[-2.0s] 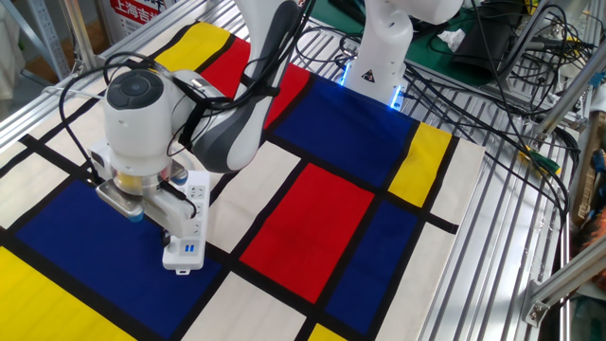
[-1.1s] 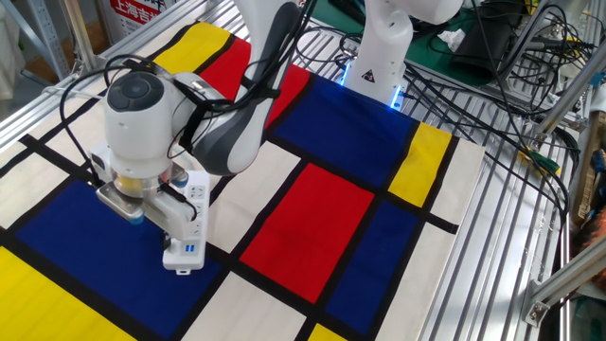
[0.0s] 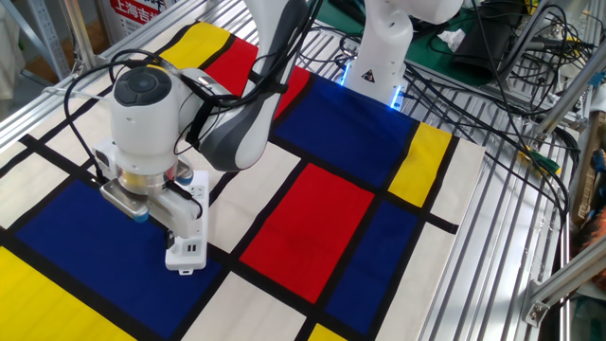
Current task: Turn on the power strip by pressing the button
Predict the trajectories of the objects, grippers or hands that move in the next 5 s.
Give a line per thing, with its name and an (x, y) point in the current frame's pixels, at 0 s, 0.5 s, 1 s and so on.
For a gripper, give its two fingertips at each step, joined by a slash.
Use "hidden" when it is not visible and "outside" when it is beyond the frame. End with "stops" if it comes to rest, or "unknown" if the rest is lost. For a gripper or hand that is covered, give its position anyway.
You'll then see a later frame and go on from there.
gripper: (134, 220)/(167, 244) (134, 222)/(167, 247) (136, 222)/(168, 247) (136, 223)/(169, 247) (135, 224)/(168, 249) (136, 225)/(168, 250) (141, 224)/(173, 249) (144, 224)/(175, 250) (140, 218)/(171, 246) (142, 213)/(174, 242) (143, 211)/(175, 239)

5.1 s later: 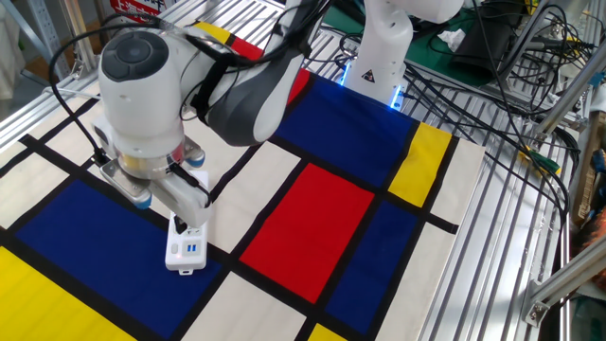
gripper: (143, 211)/(175, 239) (143, 211)/(175, 239) (143, 211)/(175, 239) (143, 211)/(175, 239) (143, 211)/(175, 239) (163, 213)/(163, 213) (169, 230)/(169, 230) (165, 242)/(165, 242) (165, 245)/(165, 245) (165, 243)/(165, 243) (168, 233)/(168, 233)

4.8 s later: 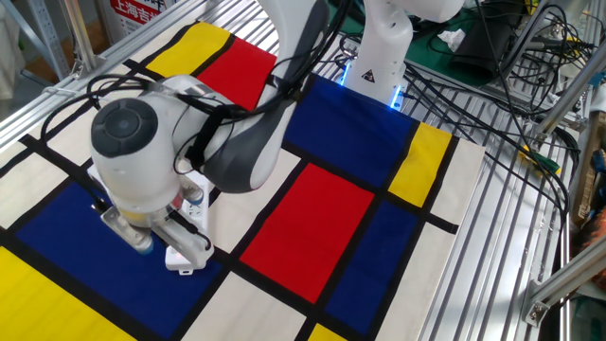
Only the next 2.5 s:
gripper: (166, 242)/(166, 242) (172, 229)/(172, 229) (188, 216)/(188, 216) (197, 207)/(197, 207) (198, 207)/(198, 207) (206, 209)/(206, 209)

